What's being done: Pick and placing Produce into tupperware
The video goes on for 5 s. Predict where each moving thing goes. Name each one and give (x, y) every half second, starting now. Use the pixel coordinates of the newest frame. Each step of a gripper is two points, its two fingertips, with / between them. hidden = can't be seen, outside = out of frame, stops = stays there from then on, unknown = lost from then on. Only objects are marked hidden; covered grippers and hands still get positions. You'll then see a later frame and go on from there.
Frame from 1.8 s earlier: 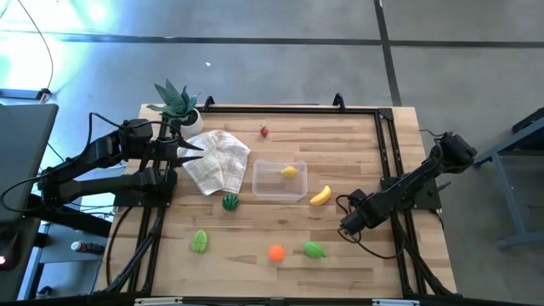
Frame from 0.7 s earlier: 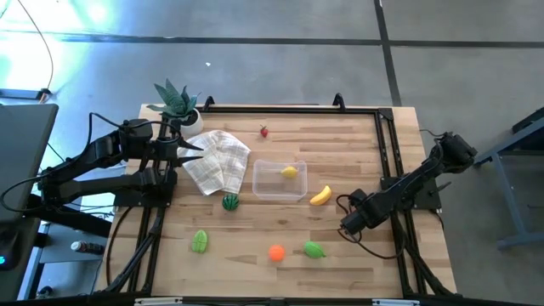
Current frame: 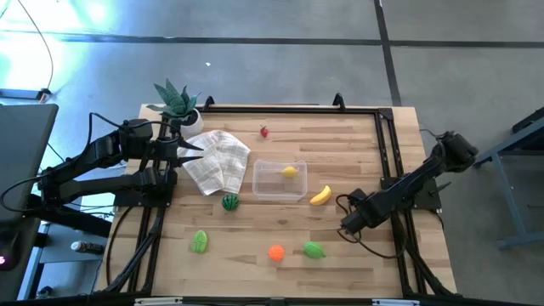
red toy apple: hidden (341, 183) (326, 177) (301, 168) (286, 168) (287, 179) (288, 184) (288, 186) stops
robot's right gripper: (360, 220)/(372, 212) (349, 202)/(360, 192) (323, 171)/(333, 158) (287, 160)/(295, 148) (286, 180)/(293, 168) (288, 189)/(293, 177) (289, 194)/(293, 181) (290, 196)/(294, 183) (289, 197)/(293, 182) (288, 197)/(292, 182) (292, 193)/(297, 178)

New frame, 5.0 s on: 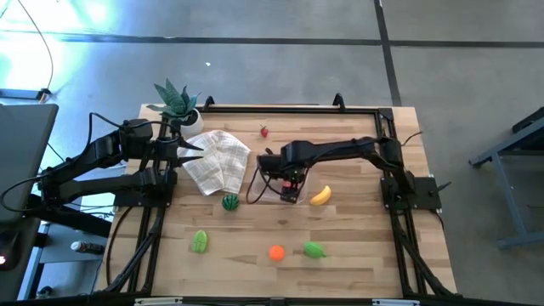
robot's right gripper: (292, 193)/(297, 178) (312, 193)/(315, 175) (335, 213)/(334, 195) (339, 214)/(336, 197) (331, 207)/(327, 191) (326, 205)/(321, 190) (325, 206)/(321, 193) stops

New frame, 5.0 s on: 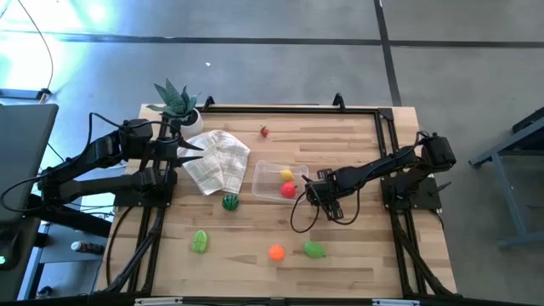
robot's right gripper: (324, 204)/(322, 194) (325, 204)/(324, 194) (328, 202)/(327, 192) (326, 203)/(324, 193) (325, 204)/(324, 194) (325, 204)/(324, 195) (324, 206)/(323, 196) (324, 205)/(323, 196) (324, 204)/(323, 197) (324, 203)/(324, 195) (301, 187)/(302, 178)

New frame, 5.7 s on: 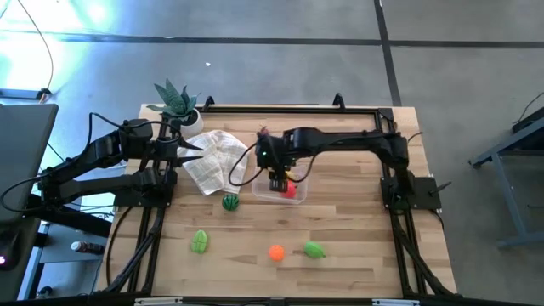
robot's right gripper: (271, 178)/(272, 170) (271, 185)/(272, 178) (272, 190)/(273, 183) (276, 192)/(277, 185) (276, 192)/(276, 185) (274, 192)/(275, 184) (274, 191)/(275, 181) (274, 191)/(276, 180) (275, 189)/(277, 178) (291, 189)/(294, 176) (323, 218)/(328, 204)

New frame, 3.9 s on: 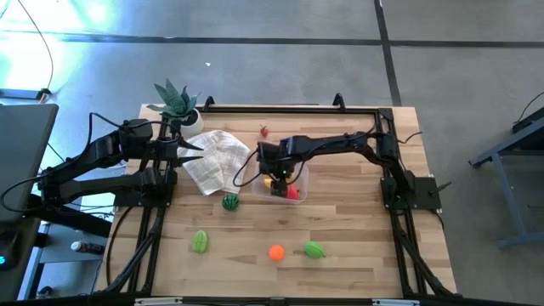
robot's right gripper: (275, 190)/(276, 179) (285, 187)/(288, 175) (310, 211)/(314, 196) (321, 245)/(327, 232) (312, 250)/(320, 240) (312, 255)/(319, 244) (309, 259)/(316, 248) stops

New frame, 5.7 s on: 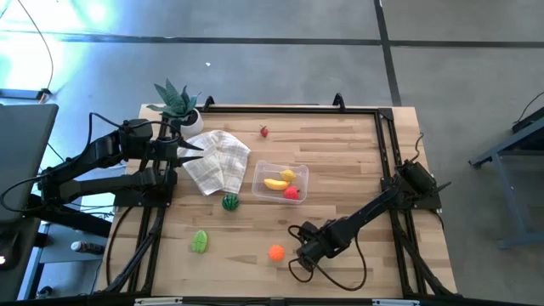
green toy lime: hidden hidden hidden (302, 204) (288, 184) (283, 167) (286, 174) (288, 178) stops
robot's right gripper: (310, 256)/(318, 245) (311, 256)/(318, 246) (311, 254)/(318, 244) (301, 234)/(307, 223) (283, 191)/(288, 182) (278, 175)/(283, 167) (284, 185)/(289, 177) stops

